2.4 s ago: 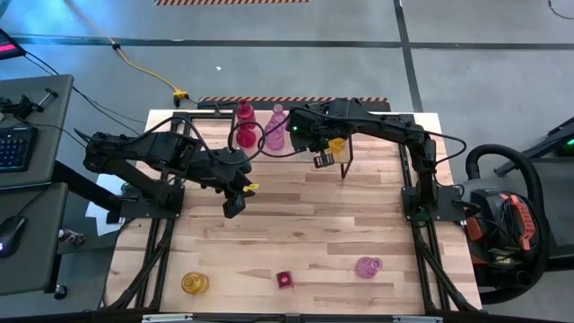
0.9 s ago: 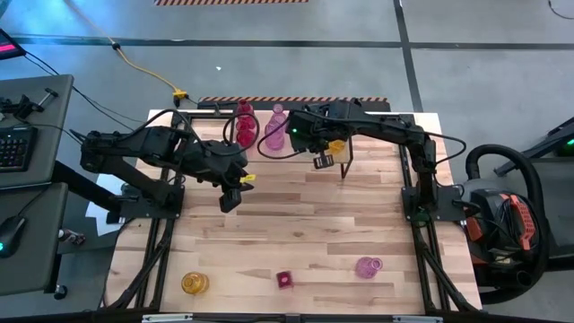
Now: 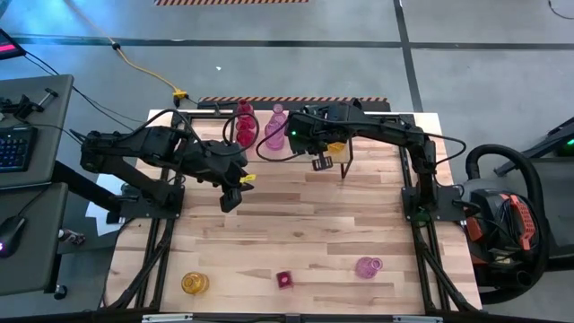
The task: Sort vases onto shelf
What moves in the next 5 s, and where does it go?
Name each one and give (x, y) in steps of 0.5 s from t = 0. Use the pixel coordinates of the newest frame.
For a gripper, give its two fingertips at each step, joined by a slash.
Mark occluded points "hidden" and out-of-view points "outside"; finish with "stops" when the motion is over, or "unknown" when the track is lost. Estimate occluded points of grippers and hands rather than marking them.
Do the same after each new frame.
robot's left gripper: (251, 179)/(253, 186) (222, 170)/(223, 178) (209, 176)/(209, 183) stops

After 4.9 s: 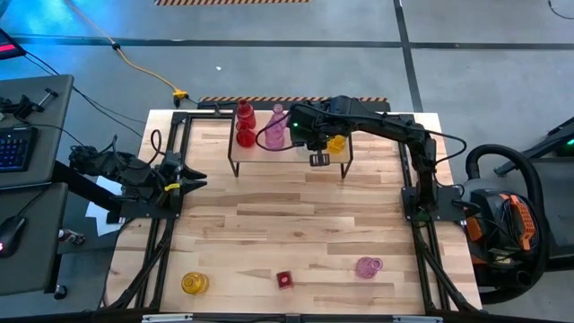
robot's right gripper: (309, 142)/(309, 138) (310, 144)/(310, 136) (309, 140)/(309, 132) (310, 141)/(310, 133) (310, 142)/(309, 134) (310, 142)/(309, 134) (310, 143)/(309, 132) (312, 144)/(310, 129) (309, 141)/(307, 126) stops

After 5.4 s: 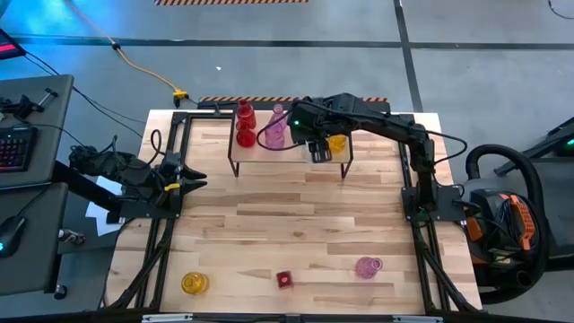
robot's right gripper: (311, 141)/(309, 126) (311, 141)/(310, 127) (315, 145)/(314, 138) (314, 153)/(314, 146) (323, 160)/(323, 153) (319, 158)/(319, 152) (314, 153)/(314, 147) (314, 152)/(313, 146) (323, 153)/(323, 147) (325, 175)/(326, 168) (311, 212)/(312, 205)

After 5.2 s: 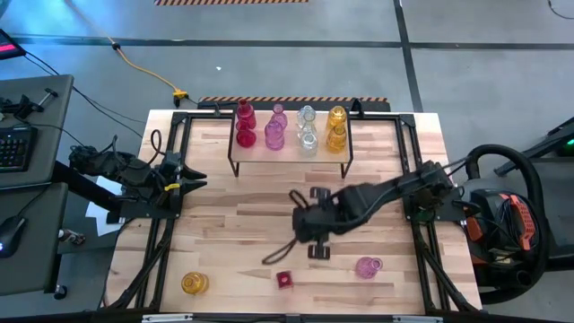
robot's right gripper: (306, 229)/(307, 222) (307, 258)/(308, 251) (328, 267)/(332, 260) (347, 275)/(351, 268) (352, 286)/(356, 280) (361, 298)/(366, 294) (355, 293)/(361, 289) (371, 286)/(377, 282) (377, 267)/(383, 264) (374, 266)/(380, 263) (372, 268)/(377, 265)

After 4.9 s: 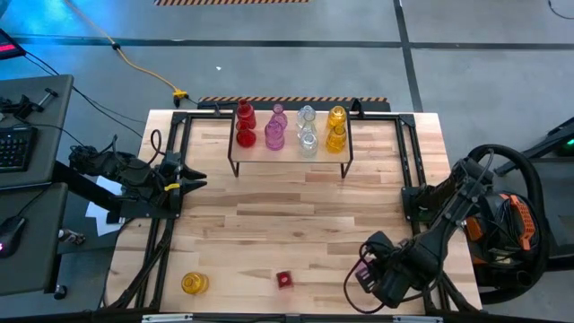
pink glass vase: (369, 267) (369, 267) (369, 267) (369, 267) (366, 271) (358, 263) (341, 237) (321, 207) (303, 183) (290, 167) (286, 163)
robot's right gripper: (372, 268)/(377, 265) (371, 269)/(376, 265) (371, 269)/(376, 265) (368, 268)/(374, 264) (373, 266)/(374, 265) (375, 255)/(375, 255) (359, 229)/(359, 229) (334, 193)/(334, 193) (316, 165)/(316, 165) (301, 156)/(301, 156) (294, 148)/(294, 148)

